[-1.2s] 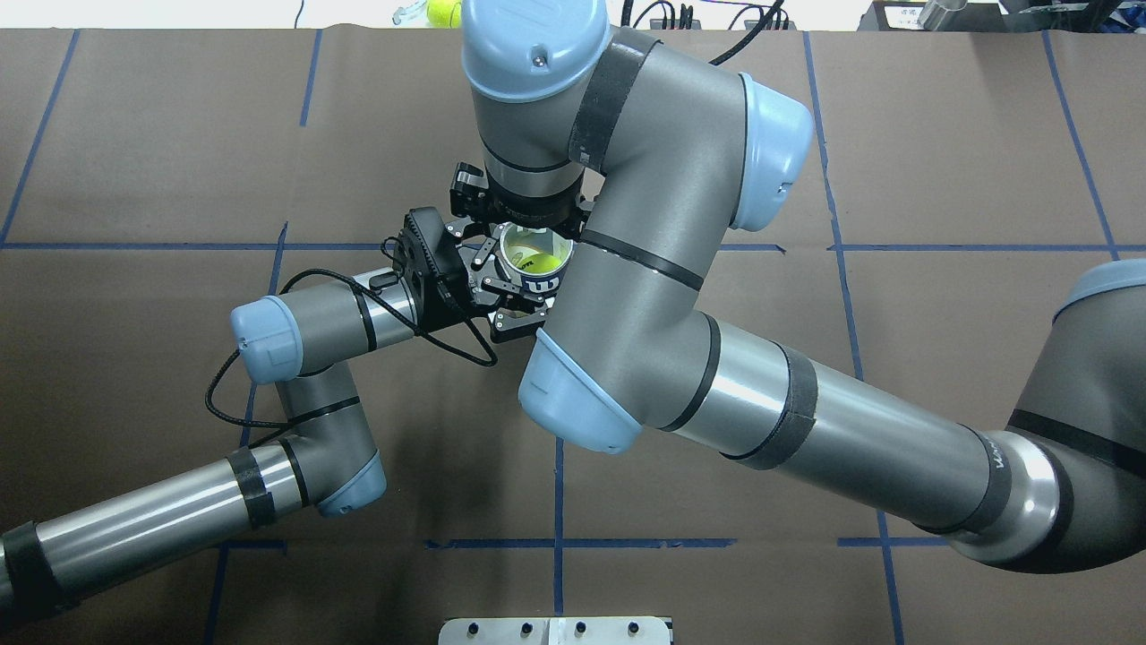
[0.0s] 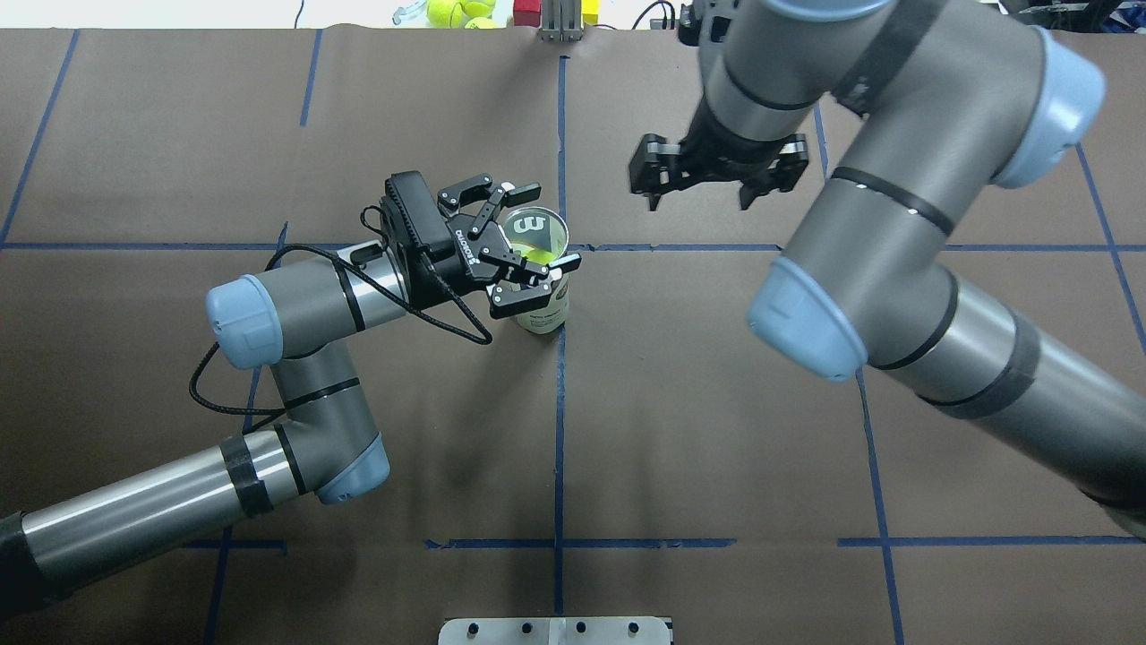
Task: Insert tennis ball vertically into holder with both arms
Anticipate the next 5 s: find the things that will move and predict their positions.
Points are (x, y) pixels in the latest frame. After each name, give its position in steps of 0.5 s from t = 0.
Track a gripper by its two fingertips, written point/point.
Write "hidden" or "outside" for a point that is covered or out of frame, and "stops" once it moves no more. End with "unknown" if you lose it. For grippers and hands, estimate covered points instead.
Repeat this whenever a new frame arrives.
robot's left gripper: (544, 194)/(580, 258) (517, 142)/(558, 206) (463, 112)/(507, 170) (385, 97)/(432, 149) (275, 66)/(322, 115) (154, 54)/(203, 98) (22, 71)/(72, 107) outside outside outside outside
robot's right gripper: (653, 205)/(736, 204) (768, 191)/(846, 178) (930, 177)/(1001, 154) (1100, 194)/outside outside outside outside outside outside outside outside

